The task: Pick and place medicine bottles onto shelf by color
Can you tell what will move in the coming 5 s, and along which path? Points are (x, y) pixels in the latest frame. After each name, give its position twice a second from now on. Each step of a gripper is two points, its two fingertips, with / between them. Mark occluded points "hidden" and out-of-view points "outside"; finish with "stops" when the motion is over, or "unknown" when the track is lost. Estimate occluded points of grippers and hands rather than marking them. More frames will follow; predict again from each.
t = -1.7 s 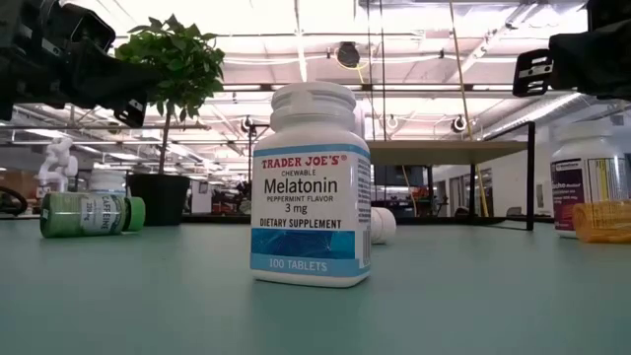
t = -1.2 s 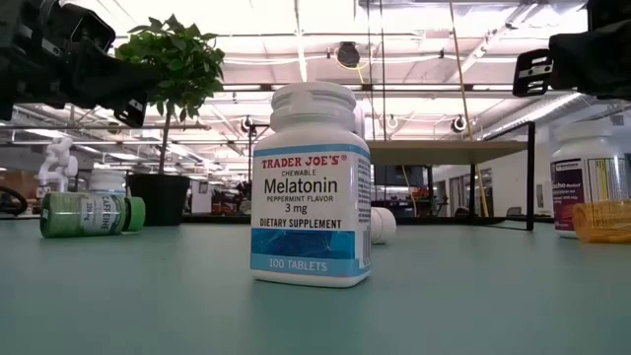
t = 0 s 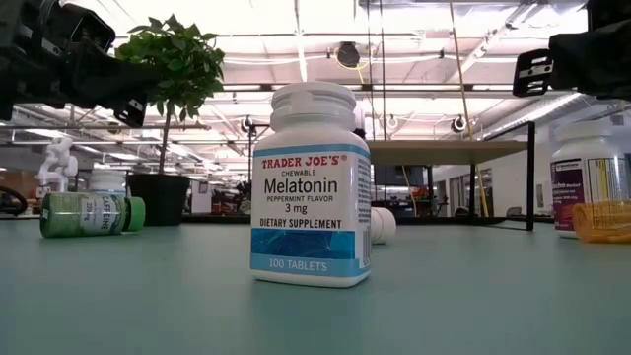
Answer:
robot's left gripper: (159, 78)/(158, 76) (159, 82)/(157, 81) (169, 68)/(167, 67) (170, 47)/(169, 45) (182, 80)/(181, 79) (188, 98)/(188, 96) (201, 98)/(201, 96) (248, 81)/(249, 74) (296, 73)/(303, 61) (337, 78)/(346, 67) (359, 101)/(370, 92)
robot's right gripper: (554, 62)/(554, 62) (527, 61)/(527, 61) (491, 59)/(491, 59) (479, 62)/(479, 62) (480, 58)/(480, 58) (482, 56)/(482, 56) (473, 70)/(468, 80) (472, 54)/(465, 67) (463, 118)/(461, 133) (469, 107)/(461, 122) (477, 88)/(462, 106)

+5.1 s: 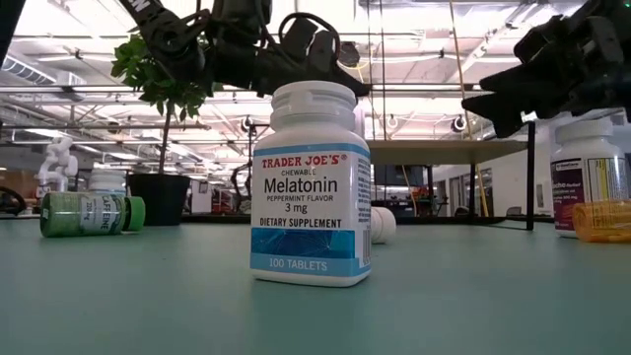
white bottle with blue label: (107, 196) (107, 196) (107, 196) (107, 196) (107, 196) (107, 196) (107, 196) (111, 196) (141, 185) hidden hidden
robot's left gripper: (359, 103)/(369, 94) (360, 108)/(370, 100) (303, 122)/(313, 115) (173, 147)/(182, 147) (125, 153)/(107, 159) (126, 165)/(89, 174) (124, 182)/(87, 192) (121, 184)/(97, 190) (145, 165)/(131, 171) (225, 84)/(228, 81) (291, 78)/(297, 76)
robot's right gripper: (479, 85)/(462, 105) (461, 74)/(451, 94) (448, 67)/(444, 85) (453, 112)/(449, 128) (458, 72)/(446, 91) (456, 75)/(445, 92) (459, 73)/(446, 90) (468, 49)/(450, 71) (468, 41)/(451, 68) (468, 32)/(450, 62) (465, 31)/(448, 60)

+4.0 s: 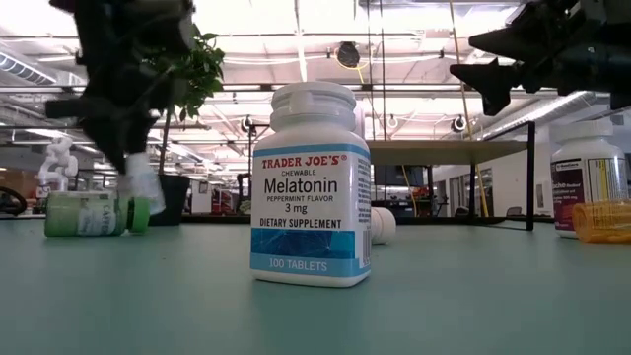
robot's left gripper: (145, 165)/(131, 171) (225, 84)/(228, 81) (291, 78)/(297, 76) (298, 116)/(304, 115) (302, 117)/(308, 116) (305, 116)/(311, 114) (313, 127)/(320, 126) (316, 127)/(322, 127) (321, 127)/(325, 129) (321, 120)/(327, 124) (315, 128)/(318, 130)

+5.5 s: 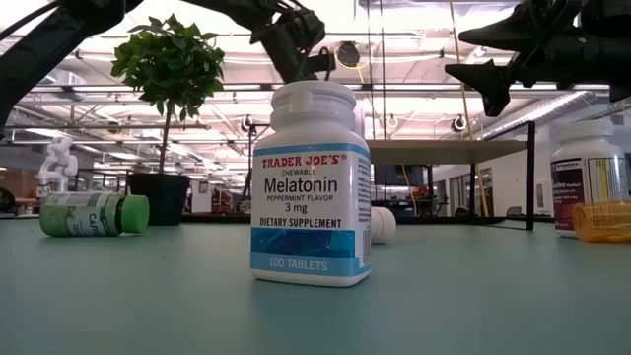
robot's left gripper: (324, 124)/(325, 126) (323, 127)/(324, 130) (317, 124)/(323, 128) (305, 133)/(315, 133) (305, 132)/(314, 133) (303, 133)/(315, 132) (305, 130)/(321, 129) (303, 126)/(322, 127) (297, 102)/(315, 102) (259, 48)/(271, 48) (207, 2)/outside
robot's right gripper: (458, 38)/(445, 67) (459, 35)/(445, 65) (458, 37)/(445, 67) (458, 39)/(445, 69) (458, 40)/(445, 69) (458, 39)/(445, 69) (458, 39)/(445, 69) (458, 39)/(445, 69) (461, 36)/(446, 66) (476, 11)/(453, 44) outside/(460, 23)

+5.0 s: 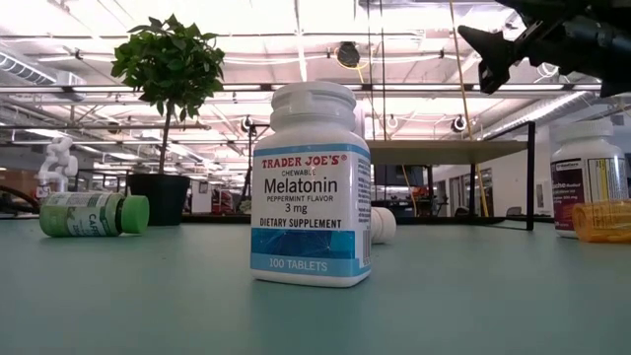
robot's left gripper: (207, 2)/outside (151, 74)/(139, 70) outside outside outside outside outside outside outside outside (169, 79)/(162, 23)
robot's right gripper: outside/(460, 23) outside/(457, 16) outside/(457, 14) outside/(455, 25) outside/(455, 24) outside/(456, 19) outside/(457, 15) outside outside/(423, 8) outside outside

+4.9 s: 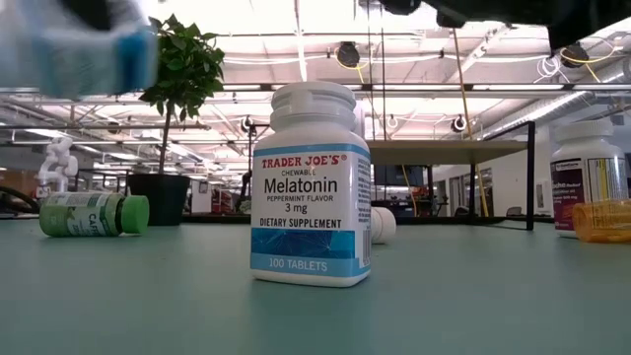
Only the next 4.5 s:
white and blue melatonin bottle: (69, 47) (194, 52) (228, 24) (233, 19) (257, 9) (328, 1) hidden hidden hidden hidden
robot's left gripper: (125, 86)/(112, 31) (232, 91)/(229, 31) (272, 51)/outside (285, 44)/outside (322, 47)/outside outside outside outside outside outside
robot's right gripper: outside outside outside outside (313, 10)/(280, 21) outside outside outside outside outside

